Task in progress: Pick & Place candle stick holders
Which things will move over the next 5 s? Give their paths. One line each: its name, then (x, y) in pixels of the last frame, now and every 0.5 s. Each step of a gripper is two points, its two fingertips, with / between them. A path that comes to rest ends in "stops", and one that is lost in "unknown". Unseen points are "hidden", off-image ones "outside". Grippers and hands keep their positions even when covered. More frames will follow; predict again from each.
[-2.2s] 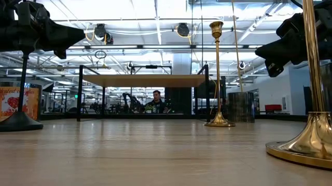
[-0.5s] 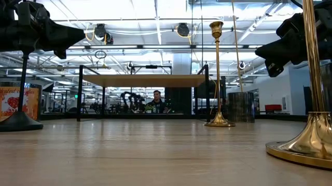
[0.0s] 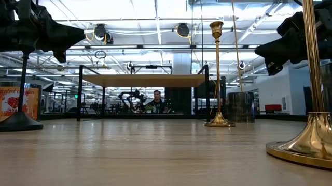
gold candlestick holder: (218, 74) (218, 74) (218, 74) (218, 74) (218, 74) (218, 74) (209, 64) (198, 51) (187, 38) (188, 48) (188, 51)
robot's left gripper: (85, 35)/(83, 32) (84, 34)/(81, 31) (82, 22)/(79, 18) (81, 20)/(78, 16) (81, 20)/(78, 16) (81, 20)/(78, 16) (83, 29)/(81, 25) (85, 37)/(82, 33) stops
robot's right gripper: (258, 54)/(256, 55) (252, 32)/(251, 33) (246, 30)/(242, 35) (240, 39)/(232, 46) (222, 50)/(218, 55) (208, 56)/(206, 60) (206, 37)/(205, 38) outside (183, 27)/(183, 27) (183, 40)/(184, 41) (185, 41)/(185, 41)

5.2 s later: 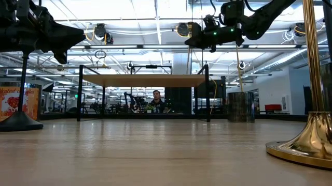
gold candlestick holder: (314, 83) (314, 83) (314, 83) (314, 83) (314, 83) (314, 83) (314, 83) (306, 77) (255, 47) (168, 19) (151, 18)
robot's left gripper: (85, 36)/(83, 33) (85, 36)/(83, 33) (85, 42)/(83, 39) (85, 44)/(83, 41) (84, 44)/(82, 40) (79, 9)/(74, 4) (79, 1)/outside outside outside (81, 2)/outside (81, 1)/outside
robot's right gripper: (185, 41)/(186, 41) (183, 40)/(186, 43) (185, 29)/(187, 33) (226, 33)/(224, 39) (298, 13)/(273, 27) (287, 9)/(261, 24) outside/(277, 7) outside outside outside outside

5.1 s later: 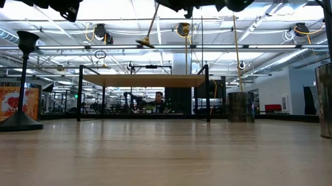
gold candlestick holder: (150, 20) (150, 36) (154, 46) (154, 50) (153, 51) stops
robot's left gripper: outside outside (81, 3)/outside (81, 3)/outside (80, 4)/outside (77, 16)/(71, 12) (63, 29)/(56, 26) (45, 17)/(37, 12) (16, 18)/(4, 9) (10, 66)/(1, 61) (22, 87)/(14, 85)
robot's right gripper: (156, 1)/(156, 2) (148, 28)/(149, 28) (154, 40)/(154, 40) (153, 45)/(154, 45) (152, 45)/(155, 46) (146, 40)/(151, 41) (148, 16)/(152, 19) (153, 5)/(156, 8) stops

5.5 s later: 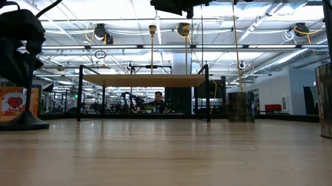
black candlestick holder: (29, 82) (55, 58) (82, 34) (108, 10) (115, 43) (114, 56) (114, 60) stops
robot's left gripper: (32, 86)/(25, 84) (43, 77)/(42, 77) (86, 3)/(85, 2) (106, 0)/(106, 0) (118, 43)/(118, 43) (116, 58)/(116, 58) (114, 60)/(116, 59) (113, 60)/(117, 59) (104, 56)/(109, 54) (70, 41)/(70, 35) (32, 75)/(31, 71)

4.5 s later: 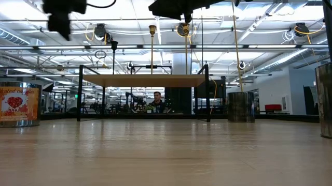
candle tin with orange label: (16, 104) (17, 104) (17, 104) (18, 104) (27, 99) (61, 71) (101, 41) (104, 55) (105, 62) stops
robot's left gripper: (70, 41)/(70, 35) (32, 75)/(31, 71) (31, 89)/(30, 88) (29, 89)/(29, 89) (33, 93)/(33, 93) (71, 56)/(71, 56) (102, 36)/(102, 36) (97, 49)/(97, 49) (99, 56)/(99, 56) (101, 59)/(102, 58) (102, 56)/(105, 56)

